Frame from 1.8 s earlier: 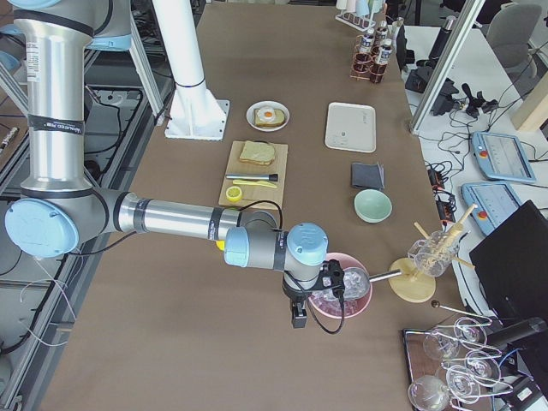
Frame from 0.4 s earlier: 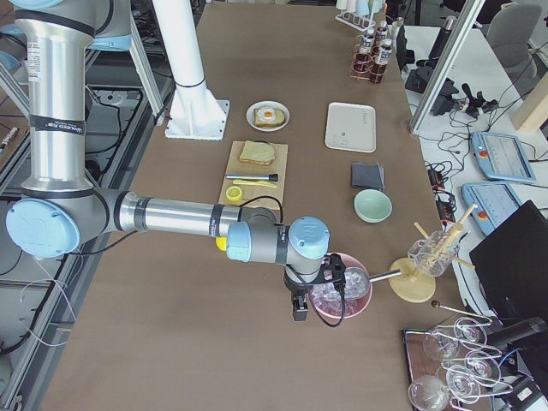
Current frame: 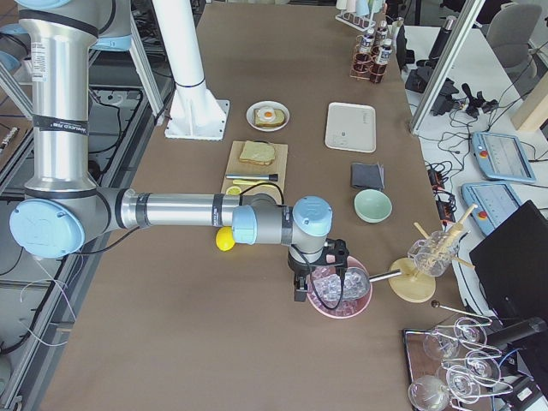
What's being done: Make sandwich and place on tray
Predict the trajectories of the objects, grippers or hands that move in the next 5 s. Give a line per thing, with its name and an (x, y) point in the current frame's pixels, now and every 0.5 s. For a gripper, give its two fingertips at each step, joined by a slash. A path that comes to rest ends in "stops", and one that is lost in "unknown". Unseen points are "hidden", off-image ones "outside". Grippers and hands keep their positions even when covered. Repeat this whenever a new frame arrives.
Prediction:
robot's left gripper: outside outside outside outside (317, 4)/(314, 8) (315, 24)/(313, 29) (314, 29)/(312, 33) stops
robot's right gripper: (298, 269)/(298, 298) (302, 241)/(301, 269) (313, 209)/(319, 237) (317, 169)/(324, 193) (305, 136)/(307, 157) (279, 125)/(278, 145) (261, 138)/(257, 156) (254, 144)/(249, 161) (251, 149)/(247, 162) (247, 150)/(243, 163) (245, 151)/(242, 162)

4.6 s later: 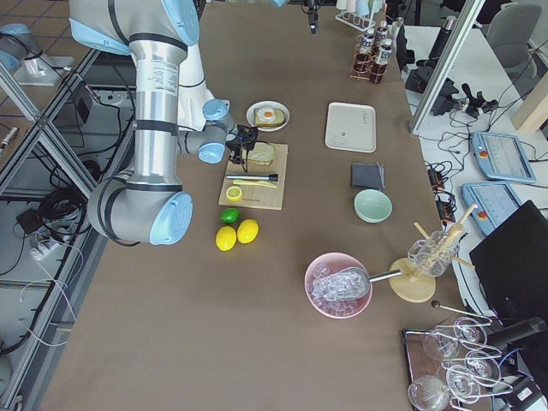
plain bread slice: (257, 153) (258, 153) (258, 153) (260, 148) (266, 132) (270, 120) (269, 117) (269, 114) stops
robot's right gripper: (246, 150)/(243, 163) (245, 151)/(242, 162) (244, 151)/(241, 162) (243, 156)/(243, 157) (248, 148)/(247, 149) (257, 118)/(257, 119) (262, 107)/(262, 107) (261, 109)/(261, 110) (259, 113)/(259, 113) stops

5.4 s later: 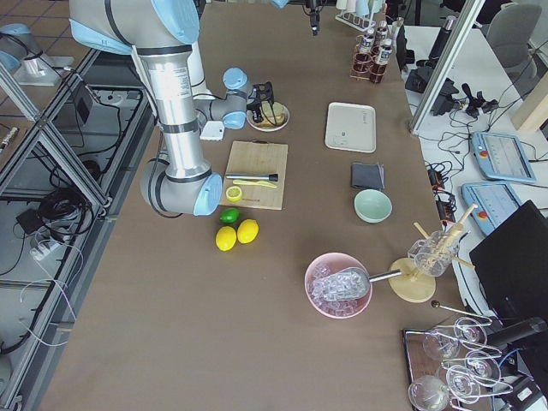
plain bread slice: (269, 111) (269, 111) (269, 111) (269, 111) (269, 111) (269, 111) (269, 111) (269, 111) (273, 110) (277, 109) (291, 108)
round white plate: (268, 116) (268, 116) (268, 116) (268, 116) (268, 116) (268, 116) (268, 116) (269, 115) (272, 114) (276, 113) (290, 112)
bread slice with fried egg: (269, 116) (269, 116) (269, 116) (269, 116) (269, 116) (269, 116) (269, 116) (269, 116) (273, 115) (277, 114) (291, 113)
robot's left gripper: (318, 32)/(315, 37) (317, 35)/(315, 39) (311, 46)/(310, 51) (301, 63)/(301, 68) (287, 77)/(286, 81) (272, 91)/(271, 96) (270, 101)/(269, 104) (270, 104)/(269, 106) (270, 105)/(270, 106) (272, 105)/(272, 105) (287, 99)/(287, 99)
robot's right gripper: (260, 109)/(262, 120) (285, 117)/(287, 135) (313, 147)/(318, 164) (328, 185)/(338, 205) (315, 232)/(326, 257) (309, 245)/(318, 273) (307, 248)/(316, 276) (307, 248)/(315, 277) (306, 249)/(315, 278) stops

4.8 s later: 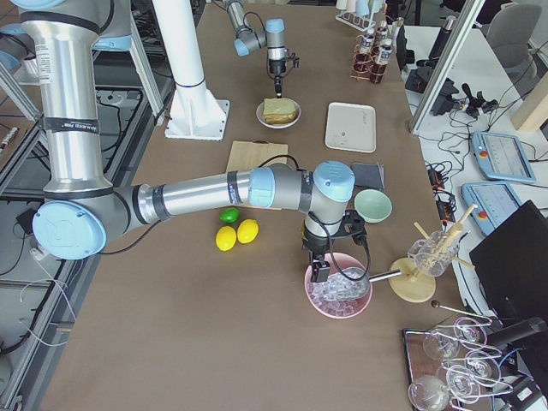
plain bread slice: (279, 108) (305, 108) (332, 107) (350, 109) (352, 116) (353, 121) stops
round white plate: (278, 112) (305, 112) (331, 112) (350, 113) (351, 119) (352, 124) stops
bread slice with fried egg: (279, 113) (306, 113) (332, 113) (351, 115) (352, 121) (353, 126) stops
robot's left gripper: (279, 102)/(279, 103) (300, 96)/(300, 96) (330, 95)/(330, 96) (347, 100)/(347, 100) (350, 105)/(350, 105) (348, 108)/(348, 109) (346, 95)/(349, 101) (324, 66)/(327, 71) (310, 33)/(311, 39) outside/(303, 5) outside
robot's right gripper: (306, 251)/(315, 280) (304, 253)/(312, 282) (303, 254)/(311, 283) (303, 254)/(311, 283) (303, 254)/(311, 283) (303, 254)/(311, 283) (302, 255)/(310, 284) (301, 255)/(309, 284) (299, 256)/(307, 285) (293, 262)/(299, 291) (286, 268)/(290, 299)

